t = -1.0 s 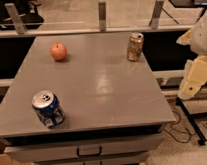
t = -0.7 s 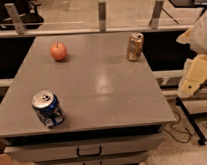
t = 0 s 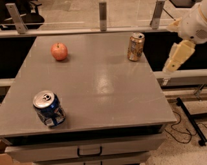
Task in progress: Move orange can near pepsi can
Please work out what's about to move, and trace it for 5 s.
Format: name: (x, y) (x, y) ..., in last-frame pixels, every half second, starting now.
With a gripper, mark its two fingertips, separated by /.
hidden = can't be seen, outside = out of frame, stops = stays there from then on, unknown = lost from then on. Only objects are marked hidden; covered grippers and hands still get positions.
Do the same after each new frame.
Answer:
orange can: (135, 47) (135, 47) (135, 47) (135, 47) (133, 48) (129, 49) (126, 48) (122, 47) (110, 45) (89, 53) (87, 59)
robot gripper: (166, 71)/(167, 28) (152, 59)/(159, 22) (141, 53)/(151, 24) (136, 52)/(145, 30) (131, 51)/(137, 36) (126, 50)/(132, 39) (123, 50)/(129, 38) (120, 49)/(126, 37) (108, 48)/(114, 35) (85, 57)/(92, 42) (83, 63)/(90, 47)

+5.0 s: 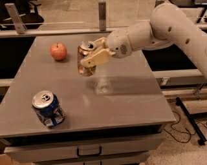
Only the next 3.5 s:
orange can: (87, 59) (81, 72) (77, 83) (75, 87) (73, 91) (71, 94) stops
robot gripper: (83, 63)/(90, 47) (77, 77)/(83, 59) (73, 89)/(79, 69) (74, 97)/(75, 73) (75, 106)/(71, 76) (80, 106)/(71, 71) (92, 89)/(82, 49) (100, 78)/(89, 35)

